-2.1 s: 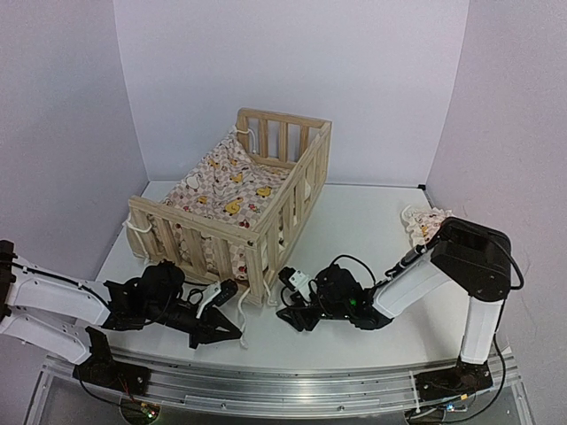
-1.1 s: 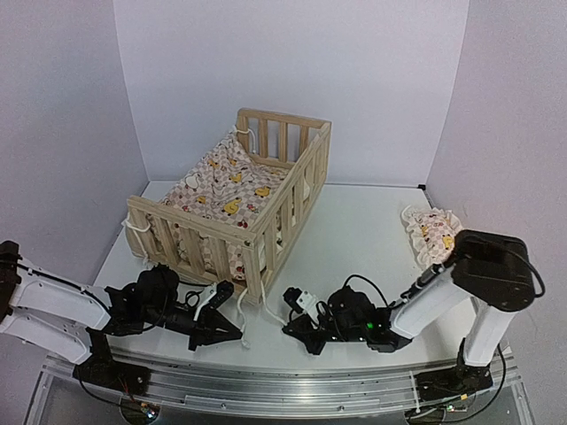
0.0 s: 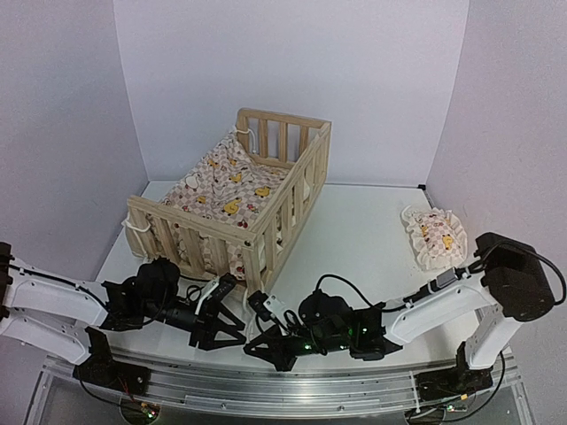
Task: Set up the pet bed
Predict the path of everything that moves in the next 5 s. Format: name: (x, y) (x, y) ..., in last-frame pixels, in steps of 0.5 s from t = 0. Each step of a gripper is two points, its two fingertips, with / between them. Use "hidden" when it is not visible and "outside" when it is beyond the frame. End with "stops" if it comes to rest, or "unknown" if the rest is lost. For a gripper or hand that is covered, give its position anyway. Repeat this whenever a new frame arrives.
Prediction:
robot's left gripper: (243, 326)/(245, 339) (245, 331)/(247, 338) (244, 320)/(244, 320) (240, 316)/(240, 316) (242, 317)/(242, 318) (238, 310)/(243, 317) (238, 306)/(246, 313) (243, 307)/(243, 307) (234, 305)/(234, 305) (234, 306)/(234, 306) (230, 307)/(235, 319)
robot's right gripper: (246, 349)/(246, 348) (240, 352)/(240, 351) (254, 345)/(264, 337) (248, 336)/(262, 327) (258, 335)/(258, 334) (255, 343)/(255, 343) (255, 344)/(256, 344) (253, 341)/(253, 341) (244, 294)/(244, 294) (235, 302)/(235, 302) (230, 303)/(230, 303)

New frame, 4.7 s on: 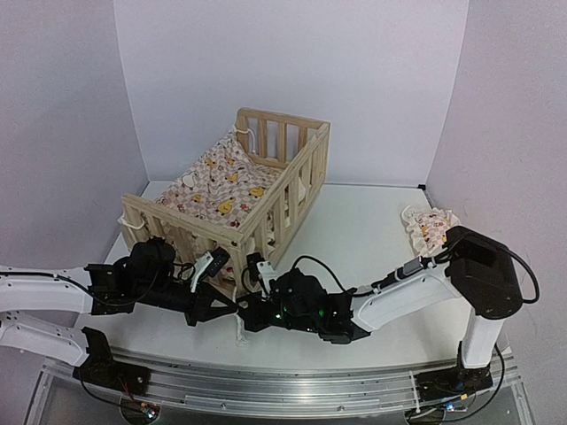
robot's left gripper: (235, 307)/(236, 308) (225, 298)/(226, 315) (214, 301)/(215, 325) (227, 303)/(228, 316) (228, 308)/(228, 309) (228, 305)/(228, 306) (227, 305)/(227, 306) (218, 304)/(218, 304) (198, 313)/(198, 314) (196, 325)/(196, 325) (183, 341)/(171, 361)
robot's right gripper: (233, 302)/(233, 302) (230, 303)/(230, 303) (229, 303)/(229, 303) (229, 304)/(229, 304) (231, 306)/(236, 305) (244, 322)/(262, 313) (229, 333)/(243, 323) (260, 324)/(261, 323) (298, 268)/(299, 267) (294, 276)/(295, 275) (259, 355)/(270, 338)

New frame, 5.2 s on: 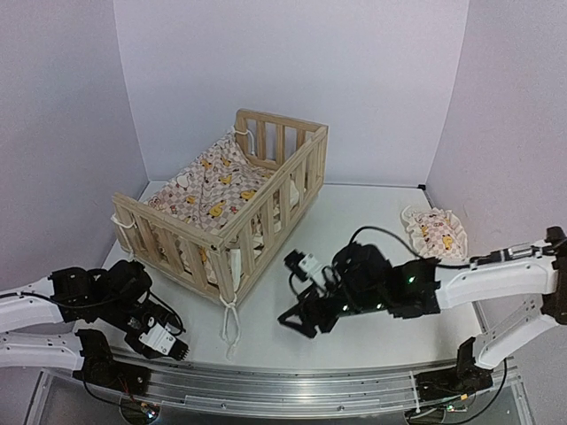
wooden slatted pet bed frame: (223, 212) (224, 212) (224, 212) (227, 215) (249, 224) (253, 227) (238, 227) (232, 227) (232, 228) (239, 242) (245, 252)
duck-print mattress with tie strings: (214, 207) (214, 207) (214, 207) (217, 209) (235, 216) (237, 218) (225, 218) (222, 219) (222, 220) (235, 229) (248, 236)
robot's left gripper: (183, 331)/(170, 354) (175, 195)/(181, 229) (167, 166)/(183, 180) (104, 155)/(126, 160) (94, 173)/(116, 175) (121, 160)/(137, 165) (164, 158)/(176, 165) (221, 186)/(227, 206) (235, 218)/(237, 234) (222, 226)/(222, 231) (201, 255)/(197, 263)
robot's right gripper: (281, 319)/(299, 299) (337, 168)/(359, 173) (298, 179)/(314, 173) (294, 175)/(300, 172) (326, 196)/(335, 193) (342, 213)/(353, 213) (284, 224)/(297, 223) (289, 269)/(314, 243) (346, 148)/(375, 149) (336, 164)/(361, 166) (367, 154)/(393, 155)

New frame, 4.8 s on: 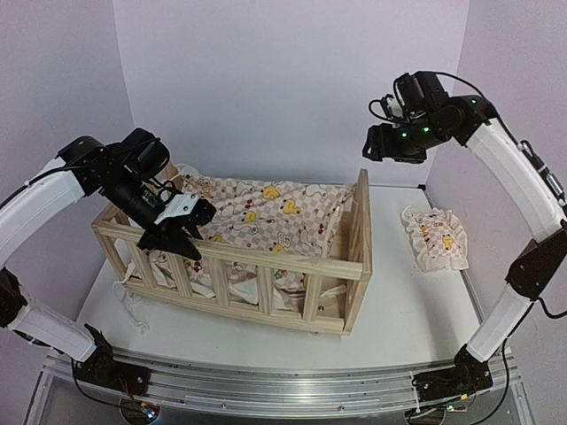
wooden slatted pet bed frame: (245, 253) (247, 246) (253, 226) stops
duck-print mattress with tie strings: (245, 236) (253, 233) (256, 217) stops
robot's left gripper: (204, 251)/(201, 258) (200, 233)/(195, 241) (204, 203)/(200, 212) (193, 185)/(183, 217) (183, 200)/(175, 235) (209, 245)/(198, 273) (258, 278)/(250, 304) (273, 273)/(265, 297) (274, 266)/(274, 267) (266, 240)/(266, 241) (273, 258)/(273, 258)
robot's right gripper: (363, 154)/(391, 156) (319, 172)/(337, 170) (277, 209)/(296, 200) (265, 238)/(280, 222) (281, 249)/(281, 249) (293, 219)/(295, 215) (287, 208)/(302, 197) (319, 215)/(335, 207) (332, 220)/(346, 214) (337, 227)/(347, 223) (303, 185)/(322, 181)

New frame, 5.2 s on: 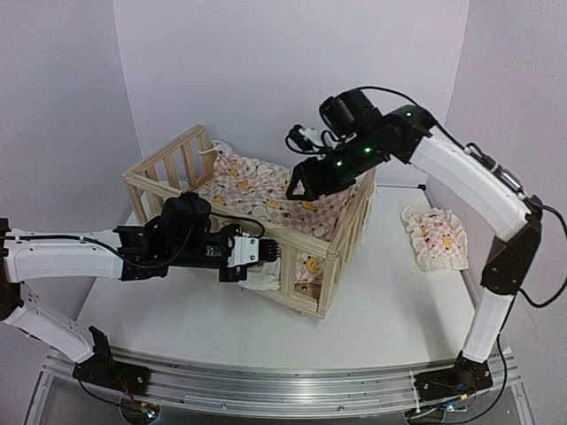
duck-print mattress with tie strings: (255, 216) (255, 216) (255, 217) (255, 216) (257, 210) (260, 208) (260, 210) (260, 210) (260, 209) (258, 205) (256, 202)
robot's left gripper: (273, 256)/(273, 256) (270, 257)/(270, 257) (269, 258)/(269, 259) (267, 252)/(267, 273) (267, 254)/(266, 274) (262, 261)/(261, 279) (276, 162)/(283, 192) (286, 181)/(295, 205) (294, 197)/(298, 215) (289, 205)/(289, 205) (277, 173)/(277, 173)
robot's right gripper: (289, 197)/(308, 191) (279, 250)/(295, 240) (288, 267)/(302, 254) (303, 249)/(303, 249) (310, 212)/(310, 212) (317, 207)/(318, 206) (319, 212)/(320, 211) (314, 203)/(314, 203) (316, 206)/(317, 206) (315, 200)/(332, 192) (305, 202)/(320, 201)

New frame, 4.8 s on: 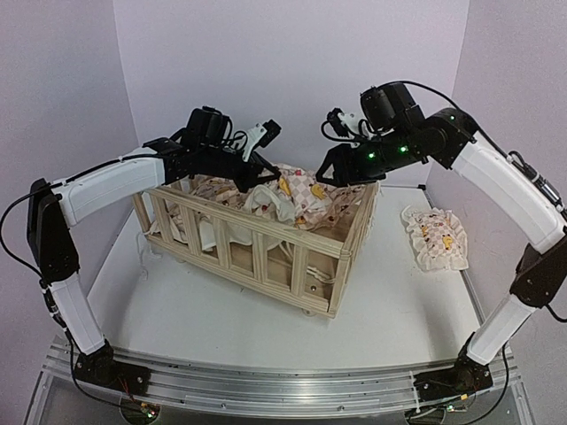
duck-print mattress with tie strings: (257, 203) (255, 201) (255, 201) (256, 202) (261, 209) (263, 212) (264, 215) (264, 218) stops
robot's left gripper: (279, 176)/(279, 176) (273, 170)/(273, 170) (273, 169)/(273, 169) (275, 169)/(275, 169) (281, 187)/(281, 187) (283, 193)/(285, 205) (277, 166)/(276, 189) (286, 187)/(282, 213) (287, 191)/(283, 216) (318, 199)/(321, 217) (318, 245)/(317, 261)
robot's right gripper: (318, 179)/(334, 177) (289, 234)/(299, 232) (284, 245)/(290, 243) (301, 226)/(302, 226) (330, 218)/(331, 218) (342, 231)/(342, 231) (326, 241)/(326, 241) (320, 239)/(332, 235) (347, 205)/(360, 201) (390, 225)/(405, 222) (393, 264)/(409, 265)

